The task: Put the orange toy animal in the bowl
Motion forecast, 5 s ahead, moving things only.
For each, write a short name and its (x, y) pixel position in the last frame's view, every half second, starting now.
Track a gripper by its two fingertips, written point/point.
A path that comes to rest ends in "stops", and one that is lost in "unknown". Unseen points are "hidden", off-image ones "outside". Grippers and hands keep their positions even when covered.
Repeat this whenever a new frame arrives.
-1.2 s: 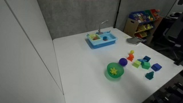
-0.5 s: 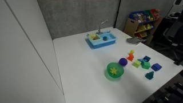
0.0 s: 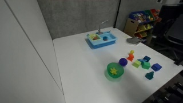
gripper: (161, 37)/(154, 42) (148, 31)/(140, 34) (145, 34)/(137, 35) (146, 42)/(138, 43) (146, 47)/(138, 49) (145, 48)/(137, 50) (141, 50)/(134, 52) (137, 52)/(131, 55) (135, 54)/(129, 56) (133, 56)/(130, 57) (132, 53)/(130, 54)

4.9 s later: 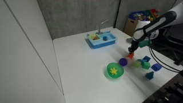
orange toy animal: (131, 55) (130, 52) (130, 54) (128, 56) (125, 58) (121, 63) (119, 66) (119, 67) stops
gripper: (132, 54)/(130, 54) (132, 50)/(130, 51) (131, 51)/(130, 52) (131, 52)/(130, 53) (126, 55)/(125, 56) (122, 60)/(121, 61) (119, 63)/(119, 64) (119, 61)/(116, 66) (121, 57)/(117, 63) (129, 48)/(123, 54) (142, 39)/(134, 43)

